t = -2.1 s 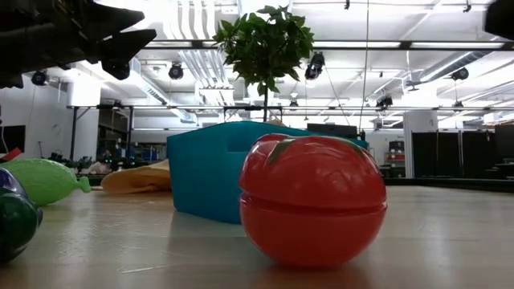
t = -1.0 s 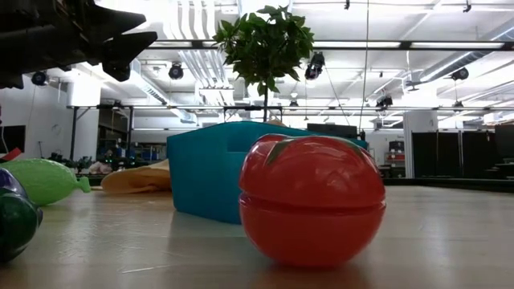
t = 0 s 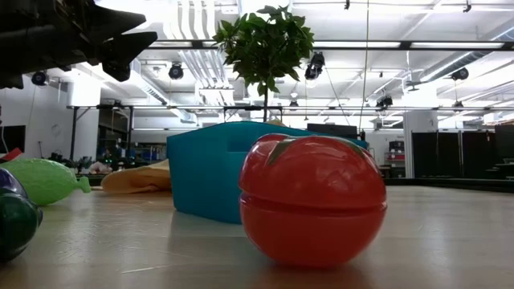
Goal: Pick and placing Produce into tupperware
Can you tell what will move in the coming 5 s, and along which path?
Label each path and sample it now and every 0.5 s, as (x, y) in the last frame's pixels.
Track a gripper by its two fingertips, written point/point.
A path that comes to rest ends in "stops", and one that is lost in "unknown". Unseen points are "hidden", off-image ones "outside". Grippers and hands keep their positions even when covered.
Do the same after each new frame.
small red toy fruit: hidden hidden (496, 22) (358, 50) (298, 90) (298, 122) (300, 131) hidden hidden hidden hidden
robot's right gripper: outside outside outside/(487, 28) (317, 36)/(319, 34) (297, 100)/(297, 98) (303, 129)/(302, 128) (303, 132)/(301, 130) (303, 133)/(301, 130) (335, 124)/(331, 123) (508, 34)/(467, 54) outside

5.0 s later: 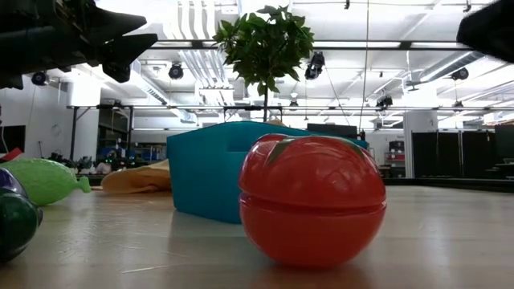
small pinkish toy fruit: hidden hidden hidden hidden hidden hidden hidden hidden (512, 190) (412, 161) (312, 131)
robot's left gripper: (154, 35)/(144, 21) (154, 37)/(145, 23) (155, 39)/(146, 25) (156, 39)/(147, 26) (156, 42)/(148, 28) stops
robot's right gripper: outside outside outside outside outside outside outside outside outside (335, 107)/(332, 106) (293, 123)/(293, 122)

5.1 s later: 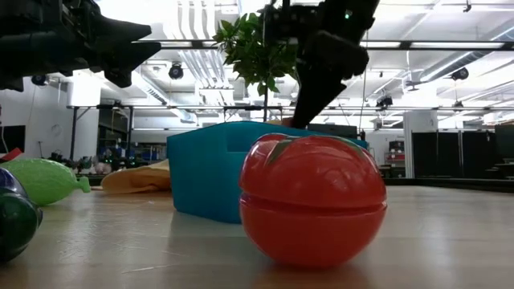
robot's left gripper: (157, 44)/(149, 31) (157, 44)/(149, 30) (157, 44)/(149, 31) (157, 44)/(149, 30) (157, 42)/(149, 28) (157, 43)/(149, 28) (159, 50)/(151, 34) (163, 56)/(155, 41) stops
robot's right gripper: (295, 129)/(294, 128) (290, 131)/(290, 128) (309, 67)/(306, 73) outside outside/(400, 33) outside/(400, 32) (469, 72)/(357, 111) (451, 227)/(327, 184) (337, 236)/(276, 195) (341, 231)/(270, 194) outside/(255, 225)

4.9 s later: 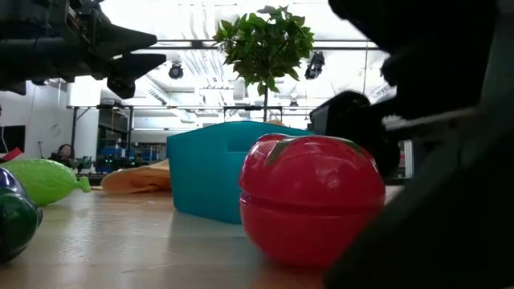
red toy tomato: (312, 201) (315, 200) (318, 159) (320, 14) (296, 66) (290, 101) hidden hidden hidden hidden hidden
teal plastic container: (267, 172) (267, 172) (267, 172) (267, 172) (267, 172) (267, 172) (277, 172) (284, 172) stops
robot's left gripper: (162, 54)/(155, 40) (162, 54)/(155, 39) (162, 54)/(155, 39) (162, 54)/(155, 39) (162, 55)/(155, 40) (163, 56)/(155, 41) (163, 56)/(155, 41) (163, 56)/(155, 41) (162, 56)/(155, 41) (163, 56)/(155, 41) outside
robot's right gripper: (324, 284)/(261, 219) (295, 276)/(254, 222) (293, 264)/(257, 220) outside/(268, 8) (264, 53)/(265, 65) (280, 121)/(284, 125) (277, 159)/(283, 159) (272, 160)/(280, 159) (271, 113)/(277, 122) outside outside

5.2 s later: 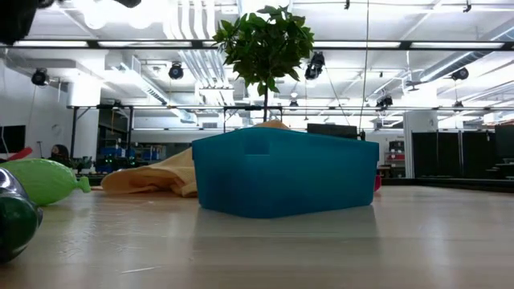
robot's left gripper: outside outside outside outside outside outside outside outside (117, 57)/outside (83, 136)/outside (84, 187)/outside
robot's right gripper: outside outside outside (402, 22)/(402, 22) (384, 37)/(384, 37) stops

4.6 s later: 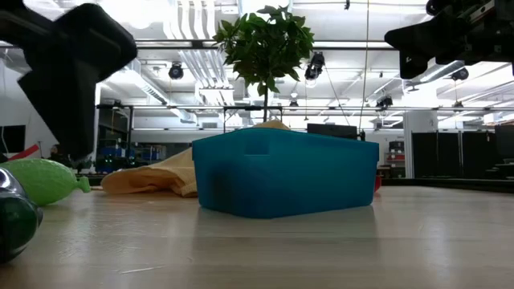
purple toy eggplant: (6, 215) (6, 215) (6, 215) (9, 212) (24, 196) (38, 179) (90, 149) (198, 98) (287, 63) (294, 89) (302, 115)
robot's left gripper: (88, 145)/outside (81, 195)/outside (76, 213)/outside (58, 218)/outside (48, 214)/outside (53, 201)/outside (113, 144)/(56, 146) (231, 56)/(207, 50) (279, 84)/(271, 82) (294, 106)/(290, 105) (293, 130)/(288, 132)

